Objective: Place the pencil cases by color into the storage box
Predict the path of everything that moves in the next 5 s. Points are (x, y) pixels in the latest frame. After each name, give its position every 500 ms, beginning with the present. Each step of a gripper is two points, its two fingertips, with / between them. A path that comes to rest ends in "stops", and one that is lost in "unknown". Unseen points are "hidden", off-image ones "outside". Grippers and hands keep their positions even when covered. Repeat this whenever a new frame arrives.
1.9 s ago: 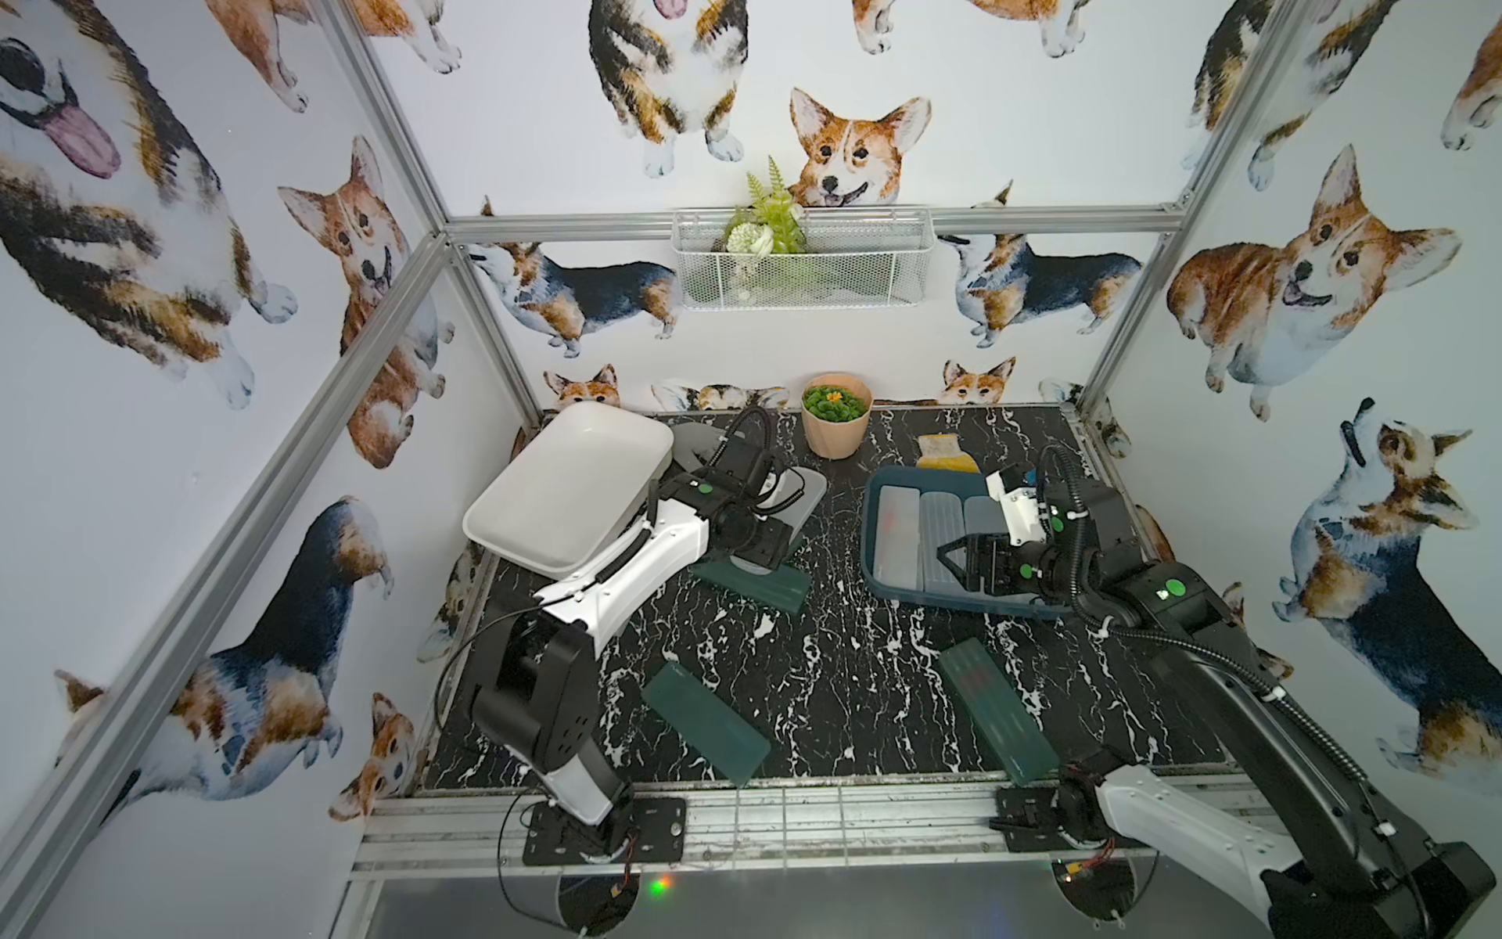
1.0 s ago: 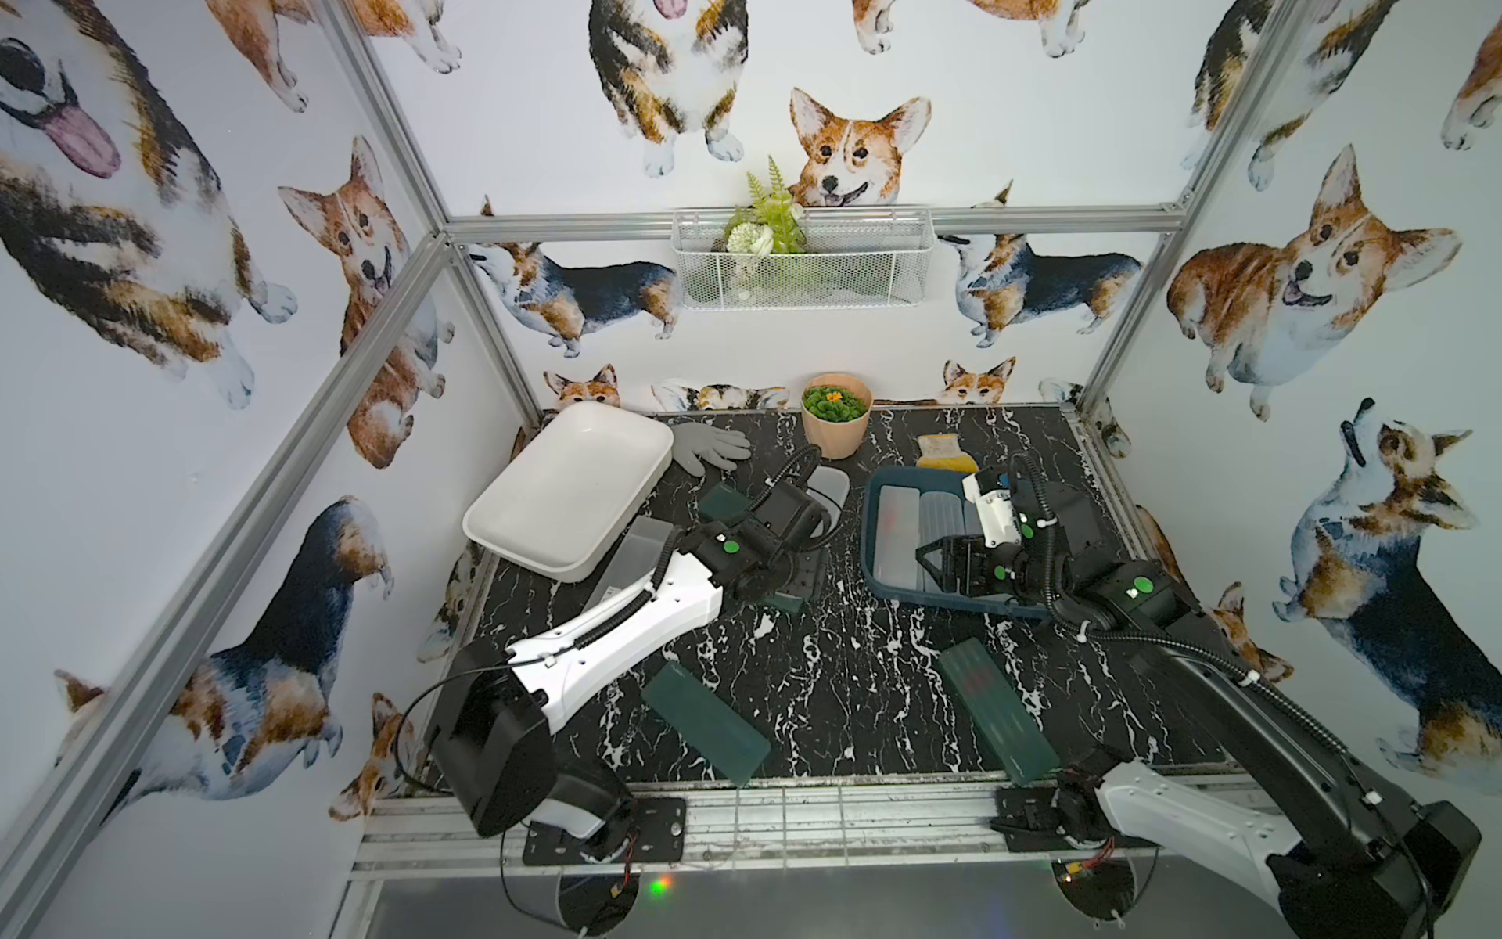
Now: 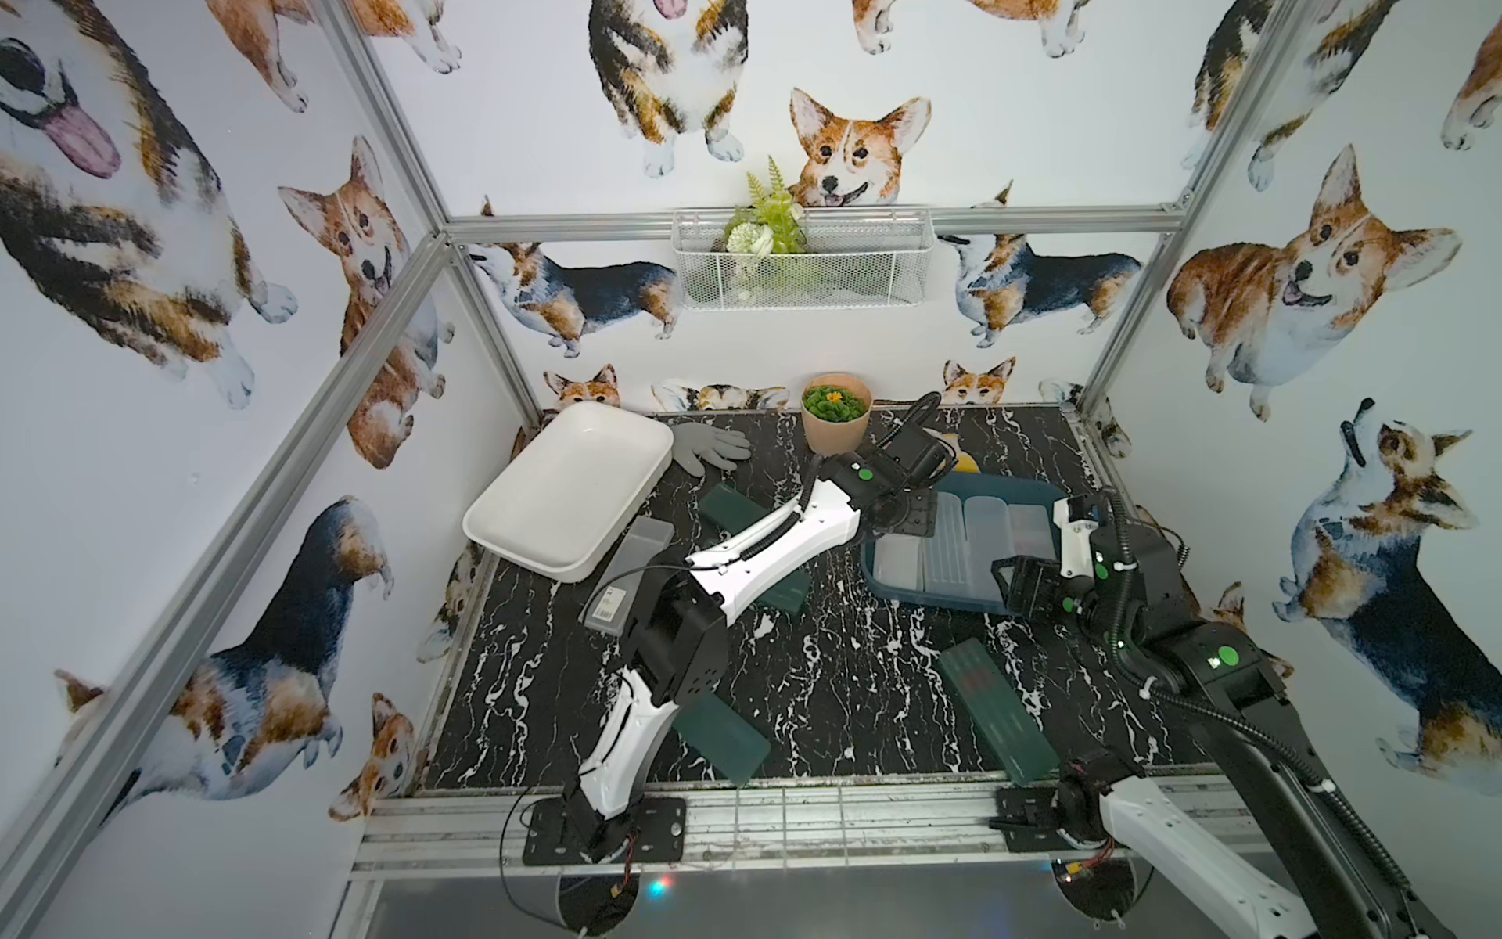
rounded translucent pencil case: (920, 479) (934, 500) (942, 519) (944, 532) stops
left gripper: (934, 512)/(929, 526) (960, 533)/(956, 547) (981, 551)/(976, 565) (988, 559)/(984, 573) (991, 556)/(988, 571) (995, 528)/(997, 549) (871, 465)/(873, 491) (699, 516)/(704, 547) (694, 542)/(696, 570) (701, 548)/(694, 578) (687, 554)/(674, 585)
right gripper: (993, 566)/(1009, 606) (1014, 566)/(1025, 611) (1034, 562)/(1041, 607) (1040, 566)/(1047, 610) (1040, 565)/(1047, 609) (1044, 559)/(1049, 603) (1014, 521)/(1019, 563) (906, 488)/(918, 528) (881, 493)/(896, 535) (867, 506)/(892, 546) (872, 511)/(902, 553)

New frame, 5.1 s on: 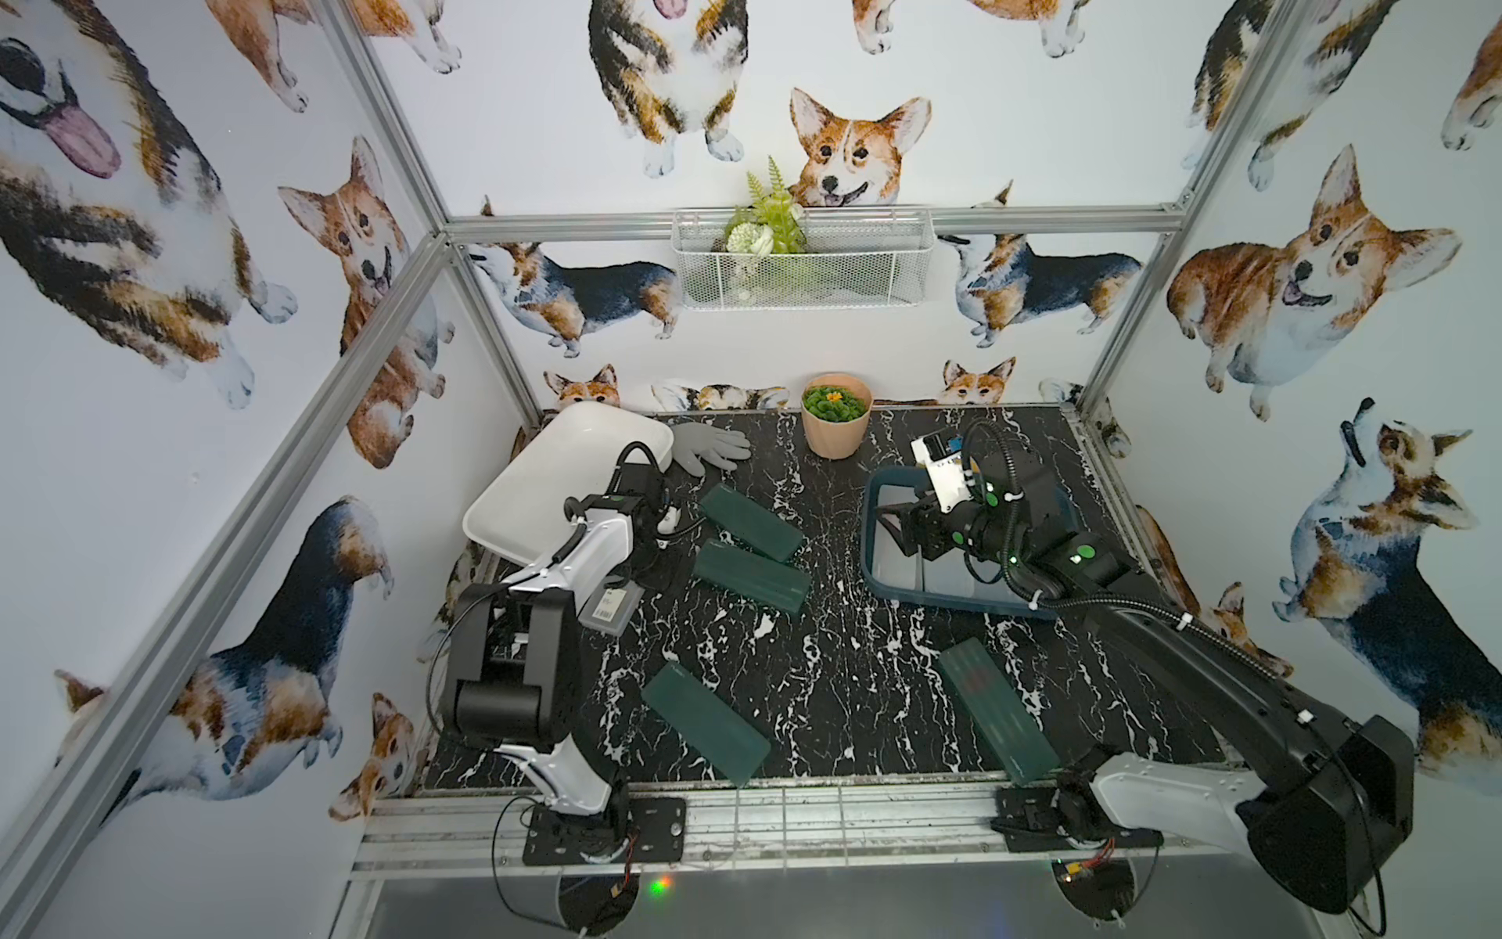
translucent pencil case with label: (627, 575) (627, 575) (628, 575) (629, 575) (644, 577) (674, 580) (713, 579) stops
dark green pencil case: (751, 575) (751, 575) (751, 575) (751, 575) (752, 575) (760, 576) (787, 577) stops
left gripper: (683, 556)/(669, 587) (664, 552)/(650, 585) (664, 550)/(651, 580) (664, 549)/(652, 575) (680, 549)/(671, 574) (709, 550)/(703, 573) (741, 546)/(738, 570) (736, 517)/(736, 546) (682, 487)/(698, 519) (652, 470)/(674, 507) (636, 446)/(660, 486)
right gripper: (873, 512)/(904, 554) (873, 512)/(904, 554) (873, 514)/(904, 556) (873, 516)/(904, 559) (873, 516)/(904, 559) (873, 517)/(904, 560) (869, 524)/(900, 565) (837, 544)/(863, 578) (763, 576)/(791, 603) (729, 588)/(755, 601) (716, 592)/(739, 582)

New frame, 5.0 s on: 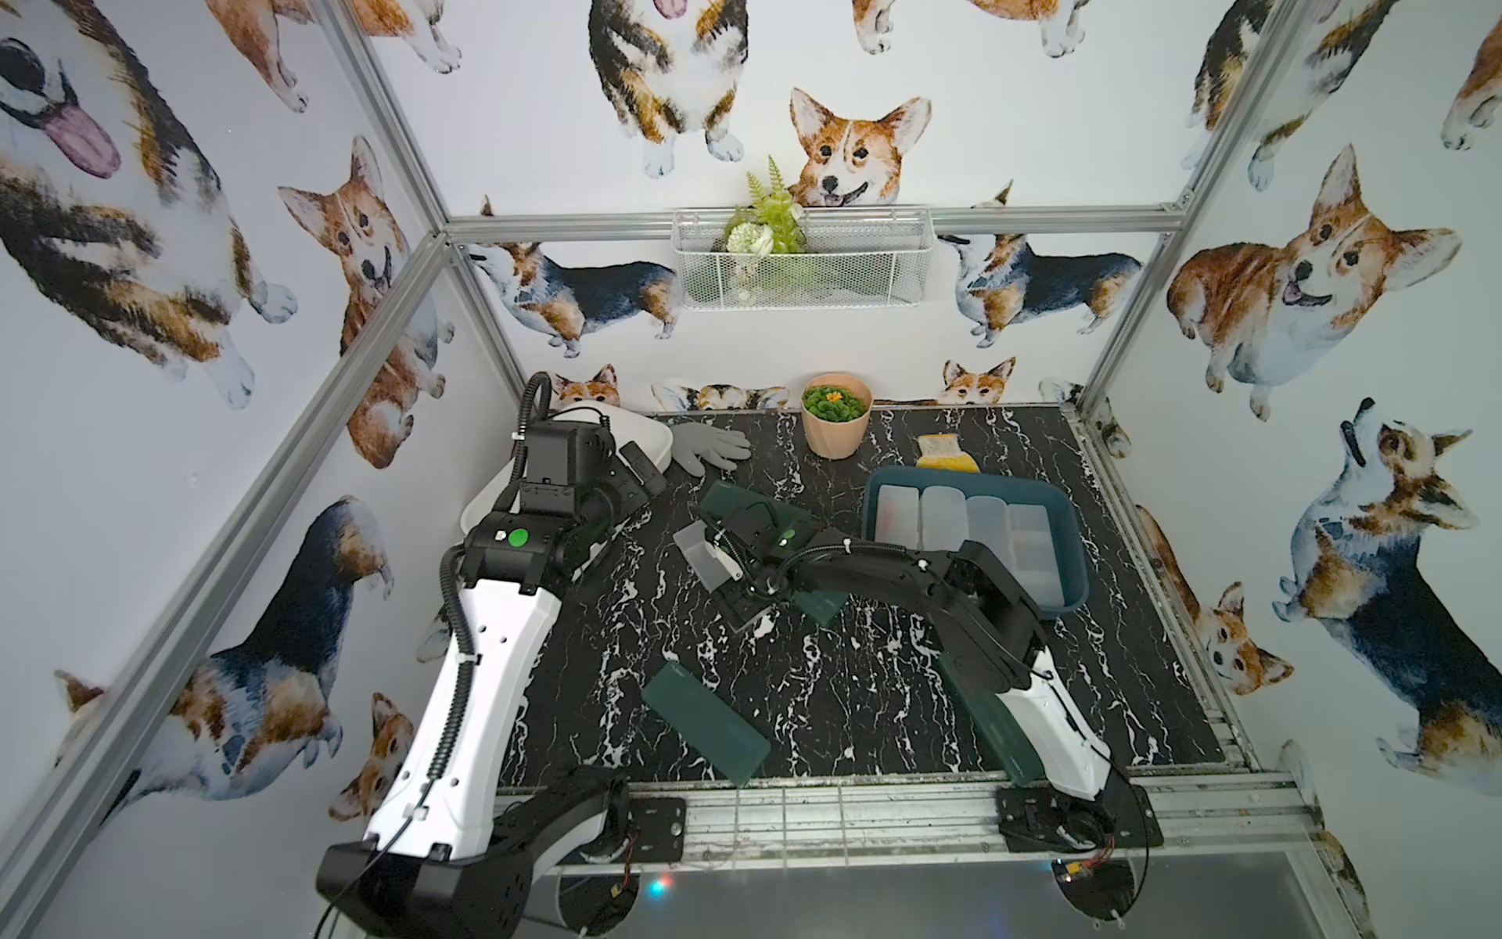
translucent pencil case with label: (721, 575) (716, 575) (709, 563) (758, 499) (901, 465) (963, 502) (1000, 555) (1002, 555) (995, 542) stops
left gripper: (636, 446)/(660, 486) (634, 439)/(660, 481) (634, 430)/(660, 469) (630, 406)/(660, 444) (744, 415)/(753, 452) (806, 454)/(801, 494) (848, 500)/(832, 542) (852, 509)/(833, 552) (847, 509)/(826, 552) (842, 503)/(824, 546) (814, 486)/(800, 525)
right gripper: (716, 592)/(739, 582) (716, 594)/(739, 582) (716, 589)/(739, 577) (763, 534)/(786, 523) (890, 497)/(906, 502) (948, 528)/(960, 538) (983, 575)/(993, 585) (985, 570)/(993, 582) (979, 552)/(986, 568) (977, 549)/(983, 569) (973, 540)/(977, 572)

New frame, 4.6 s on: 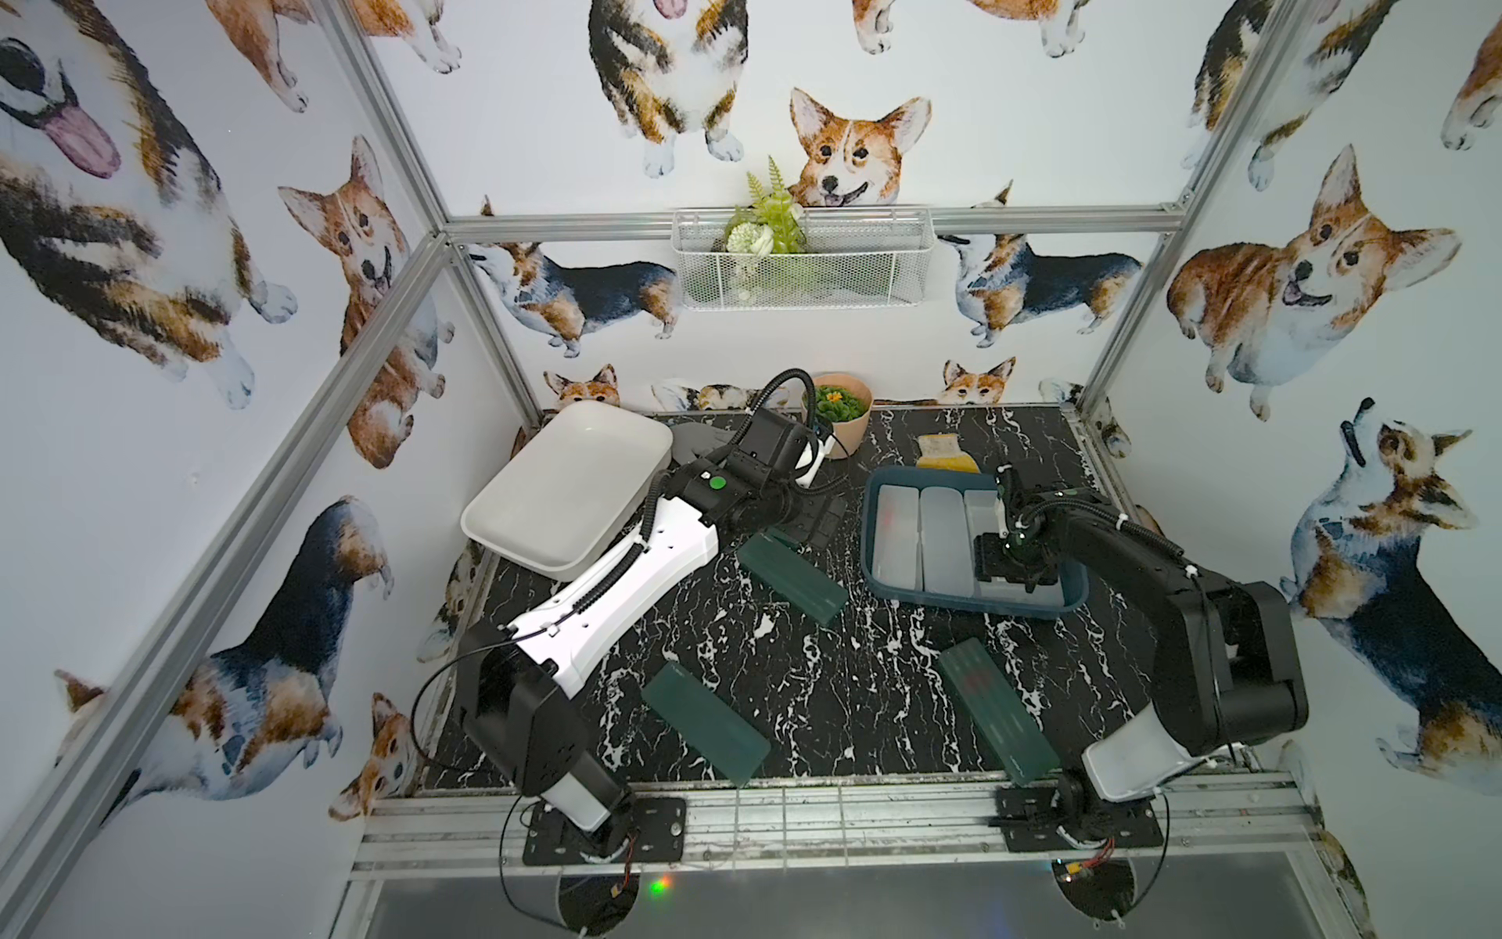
translucent pencil case with label: (995, 542) (994, 544) (993, 545) (993, 545) (993, 545) (993, 545) (999, 529) (1002, 512) stops
left gripper: (842, 502)/(824, 545) (807, 482)/(794, 520) (764, 455)/(756, 491) (722, 437)/(719, 472) (715, 445)/(713, 481) (725, 455)/(723, 491) (711, 455)/(708, 489) (676, 455)/(671, 486) (662, 459)/(663, 485) (648, 462)/(655, 484) (664, 492)/(667, 515)
right gripper: (976, 547)/(981, 570) (972, 538)/(977, 572) (972, 526)/(976, 567) (970, 506)/(970, 546) (959, 482)/(957, 514) (955, 460)/(955, 484) (948, 444)/(950, 465) (943, 432)/(948, 453) (934, 447)/(946, 469) (925, 462)/(943, 486) (919, 470)/(941, 492)

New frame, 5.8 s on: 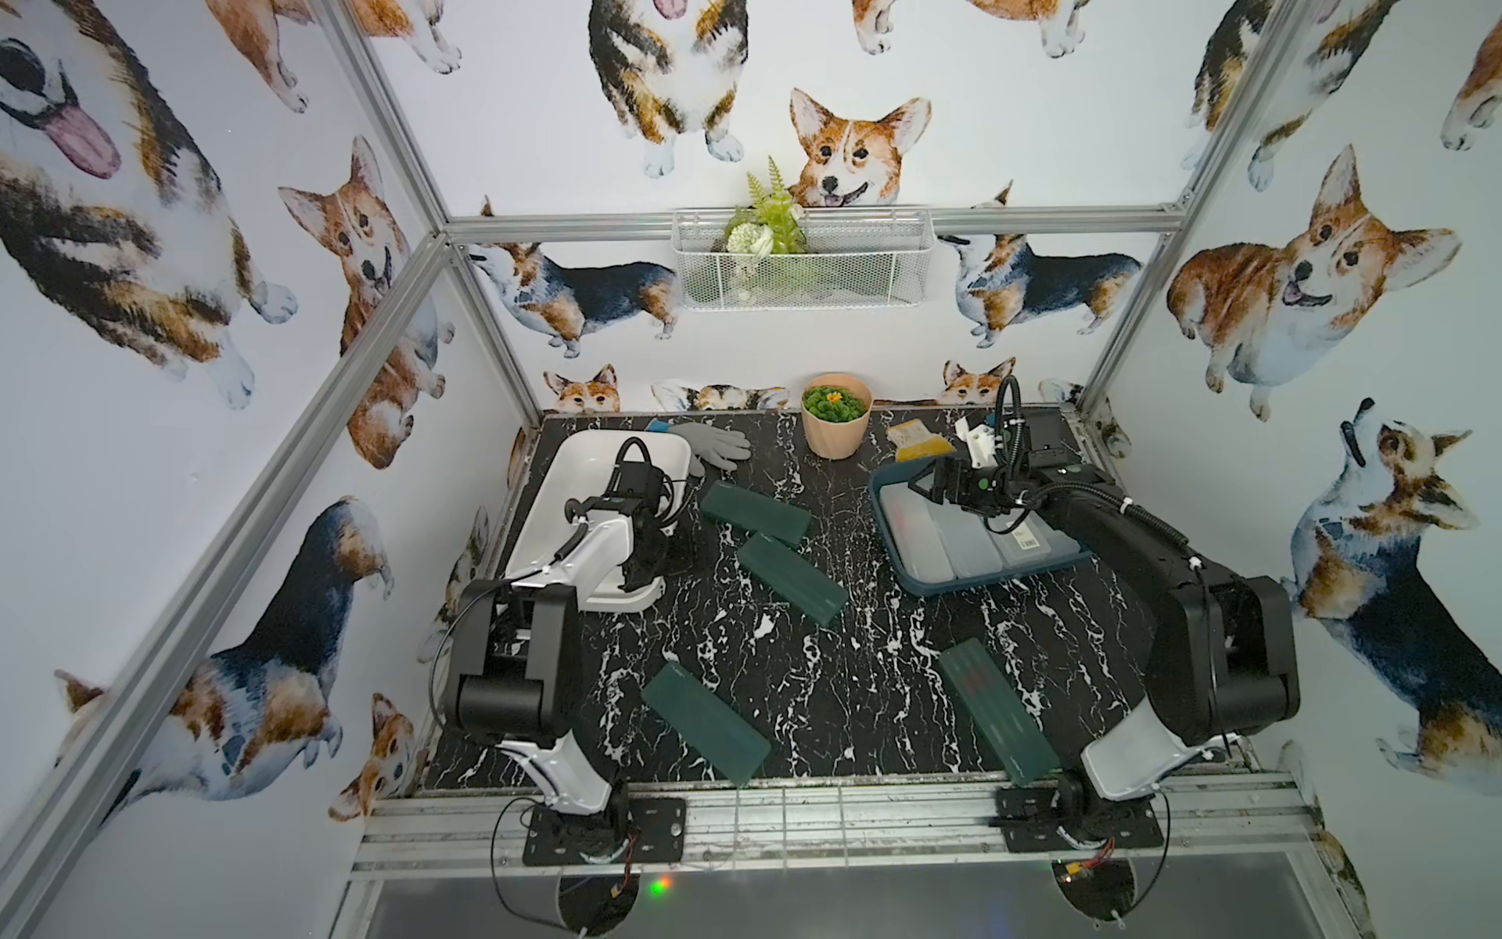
dark green pencil case: (706, 721) (706, 721) (706, 721) (706, 721) (706, 721) (706, 721) (706, 721) (706, 721) (709, 721) (730, 662) (711, 571)
left gripper: (690, 540)/(688, 566) (692, 542)/(692, 572) (695, 545)/(697, 577) (681, 634)/(650, 683) (702, 678)/(664, 721) (702, 676)/(669, 721) (699, 678)/(669, 721) (702, 695)/(678, 723) (706, 690)/(681, 716) (725, 629)/(697, 655) (705, 539)/(678, 570)
right gripper: (911, 481)/(936, 502) (894, 507)/(915, 538) (878, 533)/(894, 573) (889, 554)/(915, 589) (901, 559)/(929, 596) (887, 556)/(915, 596) (882, 556)/(911, 596) (878, 556)/(904, 596) (882, 556)/(911, 596) (894, 559)/(922, 596) (902, 552)/(927, 592)

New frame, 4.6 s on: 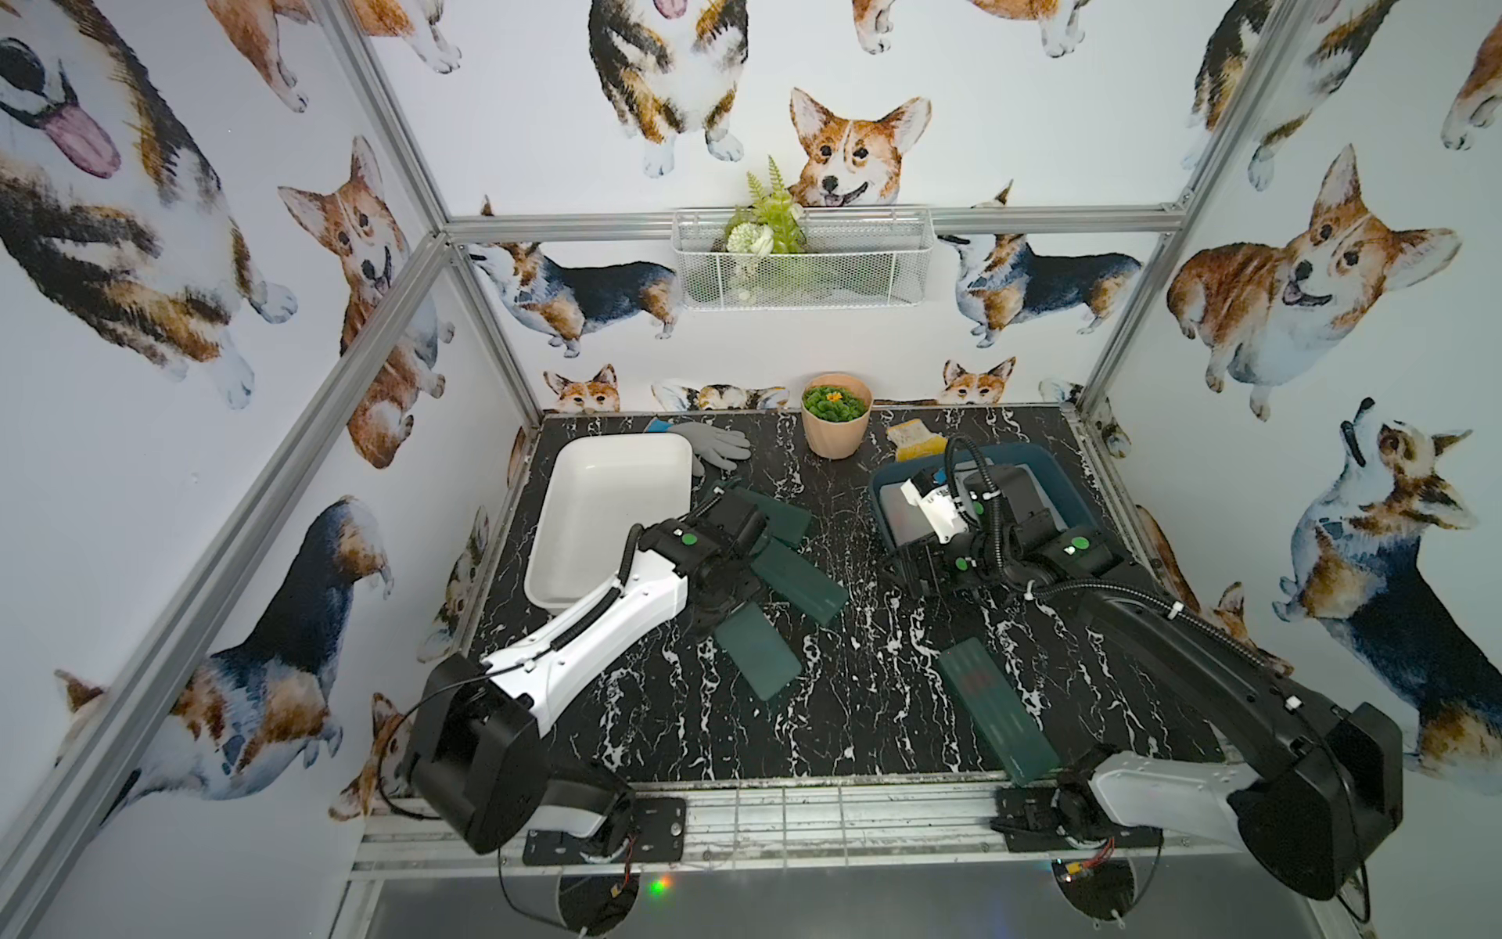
dark green pencil case: (744, 636) (699, 547) (661, 479) (640, 472) (634, 468) (632, 472) stops
left gripper: (742, 601)/(711, 627) (691, 517)/(666, 550) (649, 455)/(630, 492) (629, 454)/(617, 489) (623, 451)/(616, 488) (627, 453)/(620, 490) (632, 450)/(624, 491) (650, 423)/(633, 473) (669, 396)/(642, 455) (741, 405)/(711, 453) (819, 461)/(817, 506)
right gripper: (904, 554)/(929, 596) (901, 551)/(927, 591) (898, 547)/(924, 585) (895, 540)/(921, 578) (892, 538)/(918, 575) (892, 538)/(918, 576) (894, 540)/(919, 577) (892, 540)/(918, 577) (890, 540)/(916, 577) (913, 545)/(935, 584) (986, 589)/(991, 633)

